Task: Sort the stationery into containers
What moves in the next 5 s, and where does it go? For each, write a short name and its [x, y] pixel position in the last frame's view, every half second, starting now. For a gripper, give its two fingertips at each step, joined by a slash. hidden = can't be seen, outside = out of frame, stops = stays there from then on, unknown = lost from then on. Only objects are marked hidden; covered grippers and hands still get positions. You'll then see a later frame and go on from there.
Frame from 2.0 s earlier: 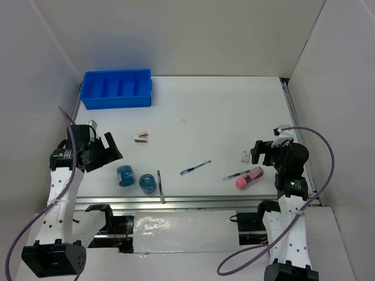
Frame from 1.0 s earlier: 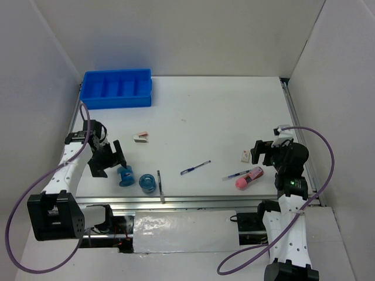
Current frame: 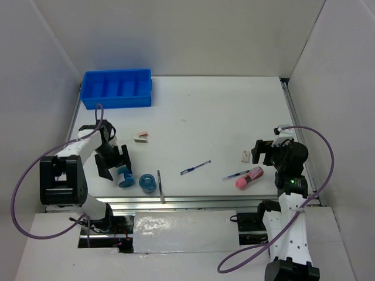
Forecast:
blue jar with patterned lid: [125, 177] [123, 179] [120, 159] [114, 132] [115, 135] [116, 141] stops
robot's left gripper: [113, 179]/[130, 172] [115, 179]/[130, 174] [116, 168]/[130, 162] [105, 125]/[120, 121] [106, 131]/[120, 129] [103, 134]/[121, 131] [100, 135]/[118, 133] [107, 148]/[124, 147] [107, 140]/[124, 139] [107, 140]/[124, 139] [107, 139]/[121, 138]

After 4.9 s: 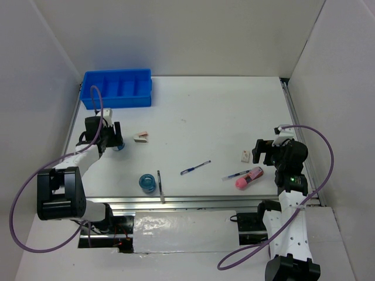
blue jar with patterned lid: [117, 142] [116, 141] [108, 112] [99, 81] [95, 75] [95, 77] [94, 78] hidden hidden [96, 83] [96, 83]
robot's left gripper: [107, 139]/[122, 138] [107, 138]/[121, 137] [105, 125]/[119, 125] [89, 78]/[104, 77] [87, 73]/[100, 71] [86, 74]/[98, 72] [85, 76]/[97, 74] [89, 80]/[101, 78] [83, 74]/[99, 72] [61, 63]/[81, 60] [70, 109]/[90, 110]
robot's right gripper: [253, 150]/[273, 149] [253, 150]/[273, 149] [253, 150]/[273, 149] [253, 150]/[273, 150] [253, 152]/[272, 152] [252, 153]/[271, 153] [252, 154]/[271, 153] [253, 155]/[271, 154] [252, 155]/[271, 155] [250, 148]/[269, 144] [192, 167]/[201, 150]

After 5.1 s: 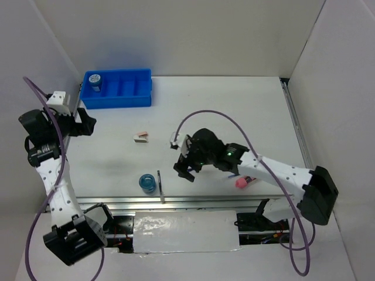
blue jar with patterned lid: [148, 183] [148, 183] [149, 183] [150, 183] [164, 144] [176, 124] [177, 128] [177, 129] [178, 126] [177, 123] [167, 121]
robot's left gripper: [74, 117]/[95, 119] [86, 127]/[104, 129] [86, 127]/[104, 129] [86, 128]/[104, 130] [97, 124]/[112, 128] [151, 127]/[163, 139] [164, 119]/[177, 132] [165, 126]/[176, 139] [167, 126]/[178, 137] [167, 123]/[176, 131] [157, 122]/[168, 130]
robot's right gripper: [179, 174]/[186, 155] [154, 184]/[160, 165] [145, 192]/[151, 173] [145, 189]/[149, 175] [162, 138]/[170, 135] [174, 120]/[177, 124] [173, 125]/[176, 129] [174, 125]/[176, 129] [175, 123]/[176, 129] [176, 117]/[175, 126] [177, 116]/[177, 127]

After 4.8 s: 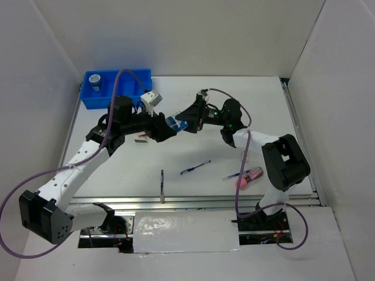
blue jar with patterned lid: [176, 122] [154, 120] [134, 141] [119, 151] [117, 141] [115, 133] stops
robot's left gripper: [166, 123]/[176, 131] [143, 122]/[155, 129] [113, 134]/[122, 144] [115, 149]/[121, 160] [108, 134]/[114, 144] [110, 125]/[115, 139] [111, 105]/[120, 120] [81, 121]/[101, 126] [102, 136]/[118, 139] [106, 129]/[123, 131] [105, 127]/[122, 128]
robot's right gripper: [176, 117]/[175, 126] [189, 114]/[191, 124] [202, 120]/[208, 125] [203, 125]/[210, 130] [205, 125]/[212, 131] [206, 126]/[212, 131] [206, 127]/[213, 131] [211, 133]/[222, 132] [218, 135]/[231, 133] stops

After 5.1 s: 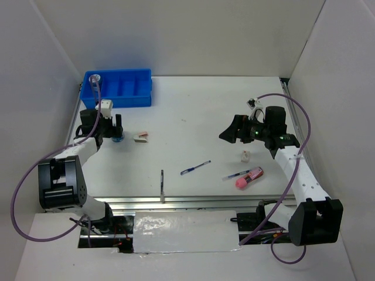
blue jar with patterned lid: [117, 133] [117, 133] [116, 132] [112, 125] [100, 107] [88, 87] [87, 81] [87, 82] [89, 83] [90, 86] [92, 89]
robot's left gripper: [105, 127]/[122, 128] [106, 127]/[122, 129] [107, 127]/[121, 128] [108, 126]/[121, 127] [101, 118]/[115, 118] [75, 75]/[91, 75] [77, 76]/[91, 75] [77, 79]/[91, 77] [79, 79]/[92, 78] [81, 81]/[94, 80] [83, 87]/[96, 86]
robot's right gripper: [220, 135]/[233, 134] [220, 136]/[233, 136] [221, 136]/[233, 136] [221, 137]/[233, 137] [221, 137]/[233, 137] [220, 137]/[233, 138] [220, 138]/[233, 139] stops

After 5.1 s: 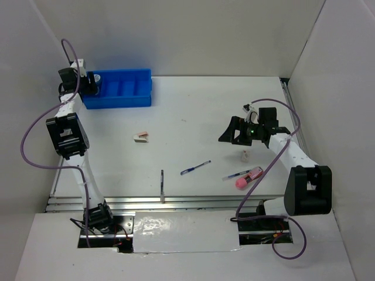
small white eraser: [246, 156] [246, 156] [246, 156] [246, 156] [246, 156] [246, 157] [230, 145] hidden [175, 144] stops
robot's left gripper: [83, 87]/[96, 86] [82, 88]/[99, 87] [74, 59]/[91, 59] [125, 128]/[134, 135] [140, 143]/[150, 154] [128, 138]/[142, 147] [117, 134]/[132, 140] [105, 128]/[120, 129] [124, 125]/[137, 129] [168, 126]/[172, 137] [173, 135]/[174, 147]
robot's right gripper: [219, 139]/[231, 142] [219, 139]/[231, 142] [220, 138]/[233, 139] [234, 144]/[248, 139] [240, 159]/[256, 156] [239, 160]/[249, 158] [220, 142]/[225, 139] [178, 144]/[181, 139] [175, 146]/[185, 134] [225, 142]/[239, 136] [229, 146]/[243, 142]

